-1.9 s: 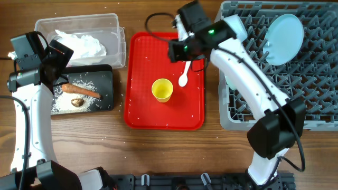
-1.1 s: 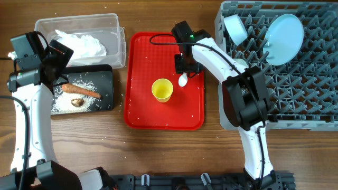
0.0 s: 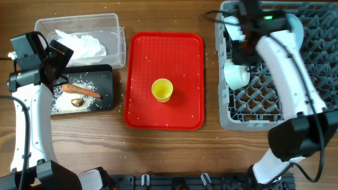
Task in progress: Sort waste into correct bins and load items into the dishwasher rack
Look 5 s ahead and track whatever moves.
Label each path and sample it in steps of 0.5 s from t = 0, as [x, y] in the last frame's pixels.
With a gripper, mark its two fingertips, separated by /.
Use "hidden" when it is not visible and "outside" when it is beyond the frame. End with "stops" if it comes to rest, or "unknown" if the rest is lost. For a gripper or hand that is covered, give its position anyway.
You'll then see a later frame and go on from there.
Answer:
yellow cup: [162, 90] [162, 90] [162, 90] [162, 88] [161, 58] [161, 43] [161, 41] [161, 38] [183, 39] [251, 81] [264, 101]
robot's left gripper: [51, 75]/[65, 51] [79, 70]/[99, 53] [140, 73]/[162, 74] [155, 85]/[155, 85] [145, 46]/[145, 46] [150, 43]/[150, 43] [149, 34]/[149, 34] [151, 33]/[151, 33] [149, 31]/[152, 32] [124, 42]/[137, 36] [117, 46]/[134, 38]
robot's right gripper: [249, 62]/[250, 62] [253, 66]/[272, 68] [246, 64]/[264, 66] [246, 64]/[263, 66] [213, 27]/[223, 28] [173, 40]/[171, 27] [182, 39]/[178, 21] [165, 48]/[161, 31] [173, 44]/[178, 39] [244, 81]/[262, 85] [259, 94]/[276, 101]

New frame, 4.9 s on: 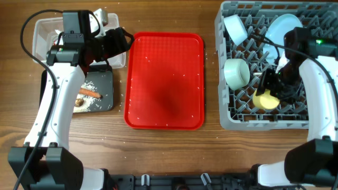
yellow cup: [266, 99] [257, 109] [256, 110] stops
robot's left gripper: [118, 45]/[133, 38] [115, 48]/[136, 39] [115, 48]/[136, 39] [115, 48]/[136, 39] [115, 48]/[136, 39] [115, 48]/[136, 39] [115, 51]/[136, 41] [95, 67]/[123, 66] [88, 99]/[115, 98] [87, 102]/[114, 100] [87, 102]/[114, 100]
robot's right gripper: [258, 94]/[276, 101] [251, 98]/[278, 108] [264, 66]/[294, 82] [304, 86]/[334, 105] [248, 89]/[276, 89] [239, 97]/[265, 96] stops

